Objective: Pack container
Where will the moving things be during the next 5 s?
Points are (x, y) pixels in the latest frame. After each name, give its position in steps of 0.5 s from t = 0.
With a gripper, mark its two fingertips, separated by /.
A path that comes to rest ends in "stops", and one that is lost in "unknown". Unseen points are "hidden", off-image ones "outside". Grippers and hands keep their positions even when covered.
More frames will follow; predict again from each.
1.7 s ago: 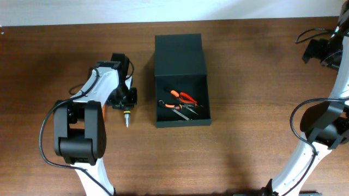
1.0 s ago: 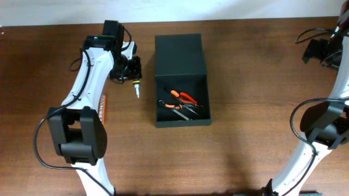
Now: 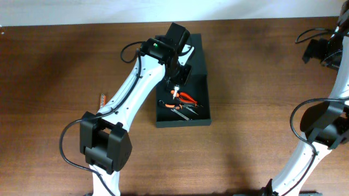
yellow and black screwdriver: (177, 86) (177, 92) (177, 97) (175, 97) stops
robot's left gripper: (178, 78)/(185, 80) (178, 86)/(185, 89) (178, 92)/(184, 94) (175, 92)/(186, 95) (170, 90)/(191, 97) (169, 70)/(193, 79) (132, 60)/(159, 64) (78, 70)/(104, 60) (69, 103)/(93, 90) (82, 98)/(108, 93) (93, 108)/(118, 106)

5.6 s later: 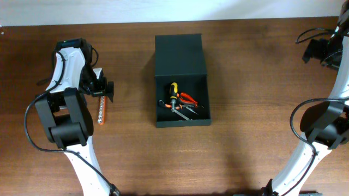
robot's left gripper: (89, 106)/(114, 102) (82, 125)/(107, 118) (79, 119)/(105, 114) (86, 117)/(111, 116) (88, 112)/(112, 111) (90, 113)/(114, 113) (90, 112)/(113, 112) (92, 112)/(115, 111) (92, 113)/(116, 113) (94, 113)/(112, 112) (96, 112)/(109, 111)

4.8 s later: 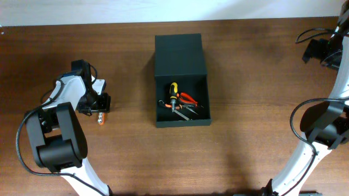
orange socket rail: (102, 109) (102, 109) (102, 109) (101, 107) (111, 86) (145, 73) (194, 89) (193, 100) (195, 110) stops
robot's left gripper: (95, 113)/(110, 112) (99, 109)/(107, 109) (101, 110)/(106, 109) (102, 109)/(105, 109) (96, 80)/(99, 80) (153, 70)/(156, 71) (194, 87)/(197, 90) (192, 95)/(194, 97) (189, 96)/(196, 102) (185, 66)/(203, 83) (123, 45)/(151, 53)

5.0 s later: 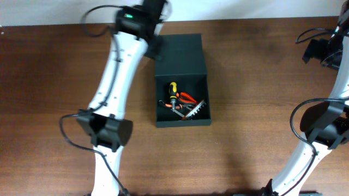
robot's left gripper: (129, 45)/(156, 54) (96, 60)/(124, 53) (114, 57)/(139, 47) (134, 63)/(152, 52) (141, 59)/(156, 49) (147, 66)/(147, 66) (147, 61)/(147, 61) (150, 68)/(150, 68) (154, 74)/(154, 74) (157, 73)/(157, 73) (159, 74)/(159, 74)
robot's right gripper: (308, 62)/(337, 73) (299, 59)/(326, 72) (281, 49)/(300, 65) (275, 42)/(295, 56) (239, 41)/(257, 50) (246, 51)/(246, 51) (238, 58)/(238, 58) (221, 63)/(221, 63) (216, 71)/(216, 71) (212, 69)/(212, 69) (206, 69)/(206, 69)

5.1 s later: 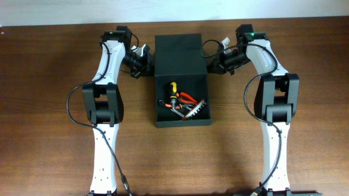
dark box with hinged lid: (182, 81) (182, 81) (182, 81) (182, 79) (183, 75) (183, 75) (183, 80) (183, 86) (183, 92) (184, 98) (183, 103)
robot's left gripper: (159, 74)/(159, 74) (159, 73)/(159, 73) (162, 71)/(162, 71) (162, 69)/(162, 69) (165, 60)/(165, 60) (168, 56)/(168, 56) (168, 48)/(168, 48) (167, 45)/(167, 45) (170, 42)/(170, 42) (173, 34)/(173, 34) (167, 33)/(167, 33)
robot's right gripper: (206, 70)/(206, 70) (204, 70)/(204, 70) (202, 67)/(202, 67) (200, 64)/(200, 64) (208, 57)/(208, 57) (207, 55)/(207, 55) (207, 55)/(207, 55) (211, 58)/(211, 58) (212, 65)/(212, 65) (224, 58)/(224, 58) (233, 65)/(234, 66)

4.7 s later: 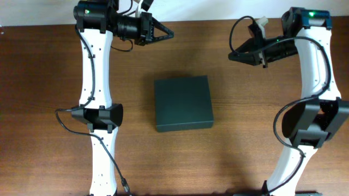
robot's left gripper: (173, 34)/(173, 34) (157, 30)/(158, 30) (127, 23)/(138, 23) (102, 48)/(135, 49) (99, 66)/(132, 67) (101, 90)/(133, 91) stops
robot's right gripper: (230, 57)/(230, 57) (231, 70)/(241, 71) (233, 72)/(262, 72) (242, 73)/(274, 72) (251, 115)/(284, 113) (253, 132)/(286, 131) (250, 124)/(283, 123) (251, 123)/(283, 123) (250, 123)/(283, 123) (255, 81)/(291, 75) (263, 86)/(303, 78)

